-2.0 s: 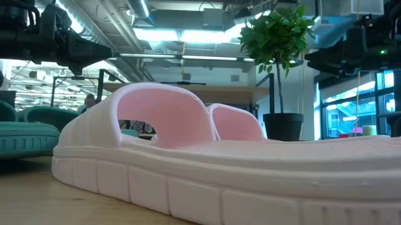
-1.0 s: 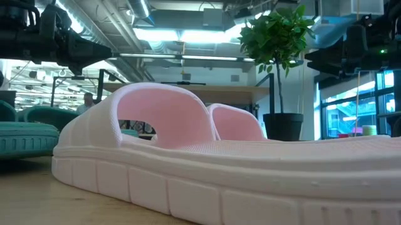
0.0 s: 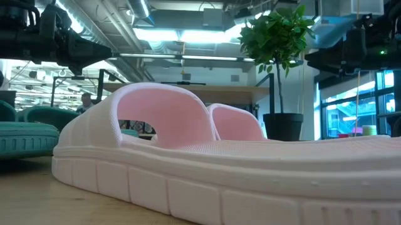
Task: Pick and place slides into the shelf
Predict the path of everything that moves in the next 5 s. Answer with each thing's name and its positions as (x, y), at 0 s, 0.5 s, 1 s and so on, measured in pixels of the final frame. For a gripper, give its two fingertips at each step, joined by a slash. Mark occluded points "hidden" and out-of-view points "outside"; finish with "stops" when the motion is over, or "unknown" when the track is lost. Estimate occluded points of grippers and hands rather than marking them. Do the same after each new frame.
pink slide sandal: (266, 141) (266, 141) (266, 141) (266, 141) (266, 141) (266, 141) (266, 141) (254, 96) (239, 40) (231, 20) (232, 53)
robot's right gripper: (305, 58)/(307, 64) (299, 50)/(299, 53) (284, 34)/(278, 38) (282, 38)/(267, 36) (260, 83)/(247, 73) (256, 108)/(239, 96) (236, 136)/(226, 121) (229, 125)/(229, 125) (230, 36)/(230, 36) (231, 18)/(231, 18) (235, 62)/(235, 62)

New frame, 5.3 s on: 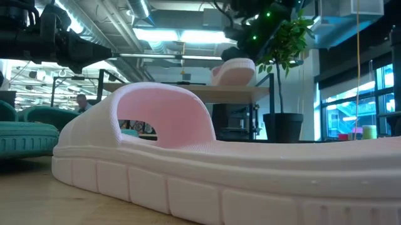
pink slide sandal: (233, 73) (237, 75) (242, 78) (243, 79) (244, 79) (244, 78) (242, 77) (242, 77) hidden hidden hidden
robot's right gripper: (234, 76)/(234, 76) (239, 75)/(239, 75) (244, 84)/(245, 84) (242, 85)/(244, 83) (241, 85)/(247, 80) (238, 78)/(245, 73) (228, 56)/(234, 52) (220, 27)/(217, 32) (221, 41)/(203, 42) (198, 99)/(179, 92) (171, 109)/(163, 101)

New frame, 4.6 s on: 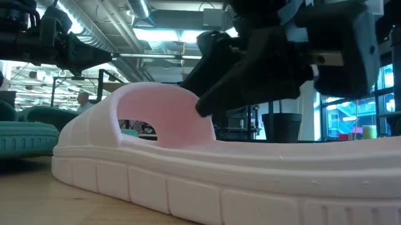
pink slide sandal: (227, 161) (224, 161) (216, 133) (210, 102) (203, 72) (201, 60) (206, 73) (207, 75) (208, 77) stops
robot's right gripper: (193, 107)/(174, 98) (170, 108)/(164, 102) (166, 100)/(166, 99) (180, 28)/(180, 28) (203, 33)/(203, 33) (204, 58)/(204, 58) (212, 74)/(212, 73) (215, 78)/(215, 78) stops

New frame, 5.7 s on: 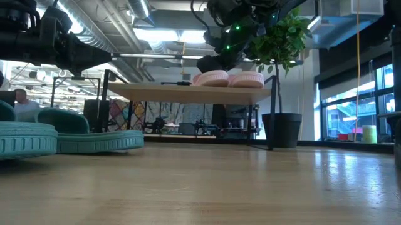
robot's right gripper: (215, 77)/(218, 75) (211, 78)/(216, 76) (208, 79)/(218, 75) (201, 63)/(212, 56) (215, 54)/(223, 47) (264, 47)/(263, 53) (323, 31)/(327, 50) outside outside outside outside

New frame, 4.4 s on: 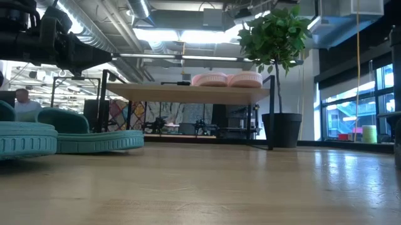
black slide sandal: hidden hidden hidden hidden (392, 69) (276, 67) (271, 105) (266, 136) (265, 137) stops
robot's right gripper: outside outside outside outside outside (261, 74)/(261, 74) (256, 120)/(256, 120) (252, 131)/(253, 127) (254, 133)/(255, 120) (265, 106)/(261, 97) (286, 116)/(275, 111)

